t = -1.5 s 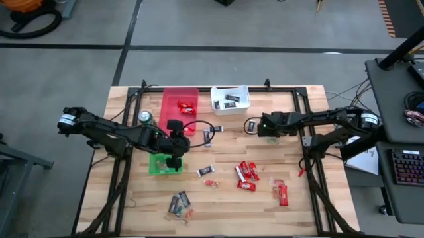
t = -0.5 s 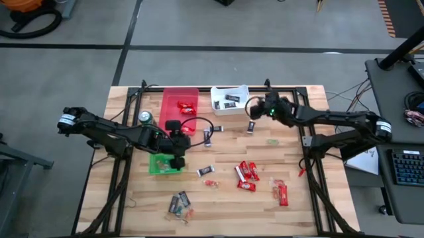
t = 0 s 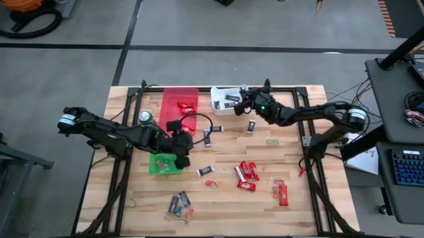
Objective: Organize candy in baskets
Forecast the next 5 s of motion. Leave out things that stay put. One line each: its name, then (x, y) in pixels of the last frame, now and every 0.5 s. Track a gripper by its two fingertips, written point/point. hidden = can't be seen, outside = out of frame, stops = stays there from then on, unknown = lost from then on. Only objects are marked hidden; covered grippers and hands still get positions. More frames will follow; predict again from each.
robot's left gripper: (192, 139)/(193, 146) (193, 139)/(195, 146) (200, 148)/(201, 155) (205, 158)/(207, 164) (207, 162)/(208, 170) (208, 166)/(209, 174) (208, 168)/(209, 173) (210, 170)/(210, 170) (211, 165)/(211, 165) (209, 168)/(209, 168) (207, 169)/(207, 169)
robot's right gripper: (240, 91)/(241, 90) (234, 95)/(239, 92) (233, 104)/(238, 99) (231, 116)/(235, 109) (230, 121)/(234, 115) (230, 122)/(234, 116) (231, 122)/(235, 116) (230, 125)/(234, 118) (231, 136)/(234, 130) (230, 151)/(233, 146) (224, 158)/(227, 153)

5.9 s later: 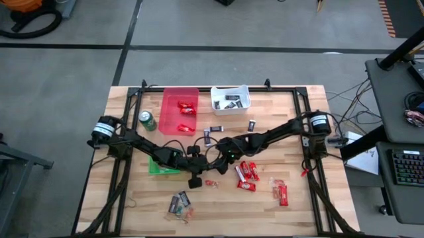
dark chocolate bar: (212, 167) (212, 167) (212, 167) (213, 159) (220, 128) (231, 86) (234, 91) (232, 95) stops
robot's left gripper: (206, 169)/(206, 169) (207, 169)/(207, 169) (207, 169)/(207, 169) (205, 159)/(205, 159) (188, 127)/(188, 127) (174, 105)/(174, 105) (170, 106)/(170, 106) (167, 102)/(167, 102) (173, 104)/(173, 104) (177, 106)/(177, 106) (195, 123)/(195, 123)
robot's right gripper: (213, 167)/(217, 163) (213, 166)/(214, 164) (213, 164)/(213, 164) (215, 157)/(215, 157) (219, 123)/(219, 123) (235, 84)/(235, 84) (238, 87)/(238, 87) (235, 90)/(236, 90) (231, 82)/(233, 80) (226, 89)/(228, 87) (253, 148)/(255, 145)

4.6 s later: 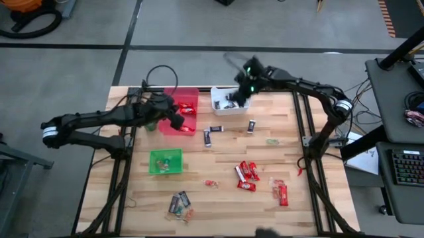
green wrapped candy: (272, 141) hidden hidden hidden hidden hidden (201, 142) (195, 145) (184, 150) (177, 155) (174, 159)
robot's left gripper: (179, 107)/(179, 107) (196, 126)/(196, 126) (197, 132)/(197, 132) (198, 132)/(198, 132) (199, 133)/(199, 133) (192, 139)/(192, 139) (176, 135)/(176, 135) (169, 125)/(169, 125) (169, 125)/(169, 125) stops
robot's right gripper: (228, 101)/(229, 99) (258, 148)/(260, 144) (271, 151)/(271, 147) (273, 145)/(274, 138) (269, 141)/(269, 139) (251, 144)/(251, 144) (208, 142)/(208, 141) (188, 145)/(188, 145) (178, 151)/(178, 150) (176, 153)/(176, 151) (175, 154)/(175, 149)

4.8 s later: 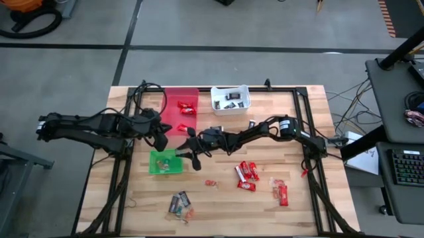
dark chocolate bar: (216, 129) (216, 129) hidden hidden (216, 129) (216, 129) hidden hidden hidden (220, 138) (223, 141)
robot's left gripper: (172, 127)/(172, 127) (172, 127)/(172, 127) (175, 128)/(175, 128) (192, 131)/(192, 131) (206, 138)/(206, 138) (217, 134)/(217, 139) (216, 126)/(216, 133) (215, 125)/(215, 131) (215, 131)/(215, 133) (221, 140)/(221, 140) (227, 143)/(227, 143)
robot's right gripper: (176, 154)/(175, 149) (176, 155)/(176, 148) (189, 153)/(187, 145) (220, 144)/(220, 137) (238, 141)/(238, 137) (239, 142)/(239, 137) (239, 142)/(240, 137) (239, 143)/(239, 138) (239, 143)/(239, 139) (237, 145)/(238, 141) (239, 142)/(241, 140)

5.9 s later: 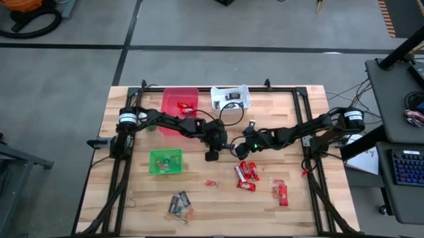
dark chocolate bar: (227, 146) (227, 145) (227, 145) (229, 142) (231, 117) (231, 98) hidden hidden hidden (232, 103) (232, 103)
robot's left gripper: (222, 149)/(222, 149) (222, 149)/(222, 149) (222, 149)/(222, 149) (219, 146)/(219, 146) (211, 139)/(211, 139) (199, 132)/(199, 132) (197, 135)/(197, 135) (199, 135)/(199, 135) (208, 140)/(208, 140) stops
robot's right gripper: (235, 149)/(240, 146) (231, 149)/(235, 146) (229, 147)/(230, 146) (232, 144)/(232, 143) (236, 117)/(236, 117) (234, 97)/(234, 97) (230, 99)/(232, 98) (229, 102)/(234, 98) (232, 115)/(236, 110) (233, 123)/(237, 117) (234, 124)/(238, 118)

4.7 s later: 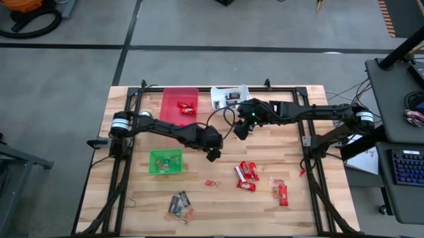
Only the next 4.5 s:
dark chocolate bar: hidden hidden hidden hidden hidden (209, 130) (197, 116) (183, 95) (183, 84) (185, 84)
robot's left gripper: (207, 141)/(207, 142) (207, 136)/(210, 141) (207, 137)/(210, 141) (209, 141)/(209, 142) (216, 146)/(216, 146) (212, 147)/(212, 147) (197, 119)/(197, 119) (177, 101)/(177, 101) (190, 85)/(190, 85) (192, 85)/(192, 85)
robot's right gripper: (234, 123)/(237, 117) (234, 124)/(238, 118) (234, 125)/(238, 119) (234, 125)/(238, 119) (235, 126)/(238, 119) (233, 126)/(236, 119) (229, 99)/(232, 92) (243, 73)/(248, 68) (248, 72)/(253, 70) (253, 70)/(256, 68)

